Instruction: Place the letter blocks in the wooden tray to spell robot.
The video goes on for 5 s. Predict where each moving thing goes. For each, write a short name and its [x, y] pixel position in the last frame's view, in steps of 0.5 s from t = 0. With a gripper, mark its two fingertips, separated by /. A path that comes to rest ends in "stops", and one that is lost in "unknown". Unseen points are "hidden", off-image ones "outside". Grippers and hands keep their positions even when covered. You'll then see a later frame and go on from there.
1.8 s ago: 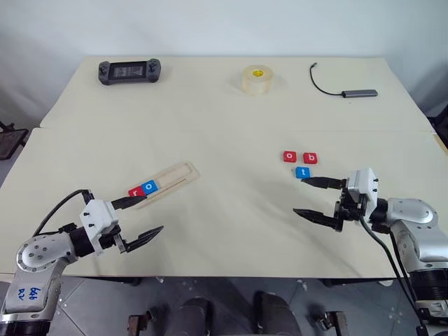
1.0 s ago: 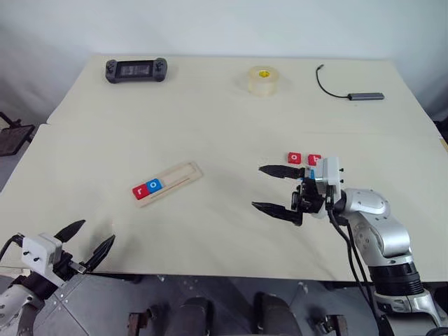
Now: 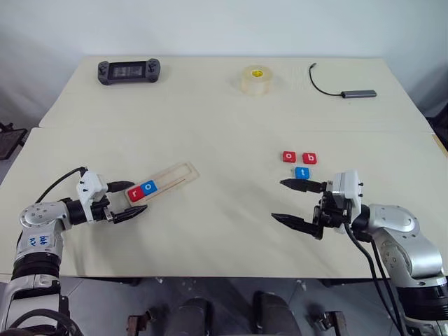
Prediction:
wooden tray: [162, 185] [183, 189] [214, 197] [249, 208] [246, 209] stops
red letter r block: [136, 194] [156, 196] [186, 199] [220, 204] [218, 206] stops
blue letter o block: [148, 188] [169, 191] [200, 197] [234, 204] [232, 206] stops
red letter b block: [309, 158] [315, 160] [317, 160] [314, 159] [314, 159] [313, 159] [310, 158] [309, 158] [309, 158] [324, 162] [327, 180]
left gripper: [135, 183]/[148, 206] [156, 185]/[165, 209] [188, 188]/[192, 213] [223, 193]/[223, 219] [190, 189]/[194, 219] [181, 180]/[192, 209] [179, 177]/[194, 205] [186, 179]/[200, 208] [194, 182]/[205, 214] [203, 182]/[212, 215] [207, 184]/[215, 216]
right gripper: [279, 181]/[271, 214] [286, 185]/[277, 217] [307, 194]/[295, 224] [342, 209]/[324, 236] [344, 175]/[323, 198] [328, 162]/[306, 175] [319, 151]/[300, 157] [316, 152]/[301, 157] [313, 155]/[301, 160] [327, 160]/[317, 165] [330, 177]/[315, 183]

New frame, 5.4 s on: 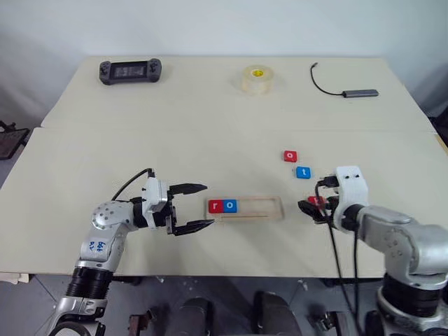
red letter b block: [316, 202] [315, 202] [314, 202] [282, 195] [254, 202] [246, 202] stops
left gripper: [208, 188]/[215, 220] [206, 190]/[213, 224] [207, 190]/[214, 226] [198, 193]/[206, 228] [192, 197]/[203, 231] [192, 197]/[203, 230] [192, 195]/[203, 228] stops
right gripper: [320, 197]/[298, 203] [322, 186]/[309, 207] [314, 190]/[313, 212] [282, 186]/[284, 203] [255, 194]/[256, 210] [248, 190]/[250, 214] [250, 188]/[251, 211] [251, 195]/[250, 204] [249, 197]/[249, 200] [258, 197]/[257, 199] [260, 202]/[259, 205]

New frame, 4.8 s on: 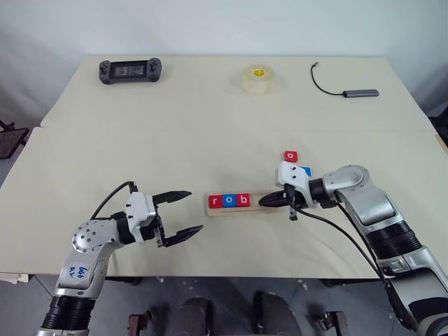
red letter o block: [290, 156] [292, 157] [295, 158] [292, 157] [294, 158] [294, 157] [291, 157] [299, 162] [306, 168] [306, 192] [305, 204]
left gripper: [192, 192]/[204, 225] [192, 193]/[204, 226] [192, 191]/[203, 223] [190, 184]/[201, 213] [196, 182]/[207, 212] [200, 183]/[212, 213] [199, 183]/[212, 213] [201, 182]/[213, 213] [203, 182]/[214, 213] [206, 184]/[216, 215] [206, 185]/[215, 217]
right gripper: [259, 201]/[258, 204] [267, 202]/[266, 206] [308, 197]/[301, 208] [359, 195]/[333, 212] [339, 163]/[316, 177] [316, 157]/[295, 169] [298, 152]/[282, 158] [303, 158]/[289, 163] [308, 164]/[296, 168] [310, 189]/[294, 190] [313, 195]/[298, 206]

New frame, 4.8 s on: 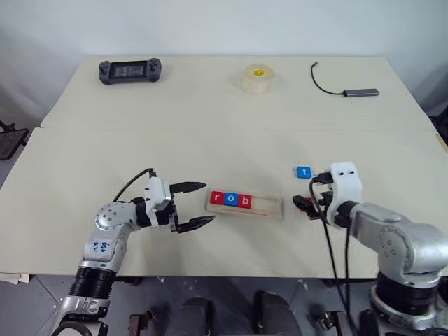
red letter o block: [306, 204] [304, 204] [295, 199] [284, 194] [261, 201] [260, 203] [261, 204] [262, 204] [262, 204] [261, 203] [258, 203]
right gripper: [315, 196]/[293, 199] [311, 194]/[306, 217] [299, 190]/[298, 213] [285, 186]/[285, 202] [261, 192]/[260, 209] [267, 187]/[264, 211] [280, 191]/[277, 209] [281, 201]/[281, 203] [282, 200]/[282, 202] [321, 193]/[308, 206] [358, 190]/[332, 207]

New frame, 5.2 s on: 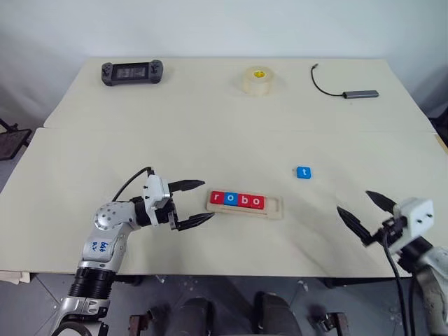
blue letter t block: [304, 173] [308, 174] [305, 173] [310, 195] [315, 203] [313, 204] [309, 203] [297, 201] [284, 202] [272, 203] [272, 203]
left gripper: [205, 182]/[215, 213] [206, 182]/[216, 213] [204, 183]/[216, 213] [210, 182]/[219, 213] [208, 182]/[218, 213] [206, 185]/[215, 218] [206, 189]/[214, 224] [204, 191]/[212, 227] [204, 191]/[212, 225] stops
right gripper: [365, 191]/[337, 207] [317, 170]/[296, 172] [309, 171]/[299, 176] [314, 193]/[304, 200] [328, 197]/[309, 208] [316, 196]/[308, 217] [306, 194]/[305, 212] [297, 192]/[298, 209] [289, 188]/[289, 209] [281, 185]/[280, 209] [277, 194]/[276, 205]

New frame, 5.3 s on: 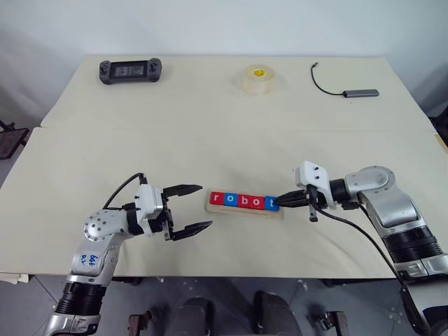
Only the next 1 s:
right gripper: [274, 200]/[274, 203] [285, 193]/[283, 201] [298, 186]/[295, 200]

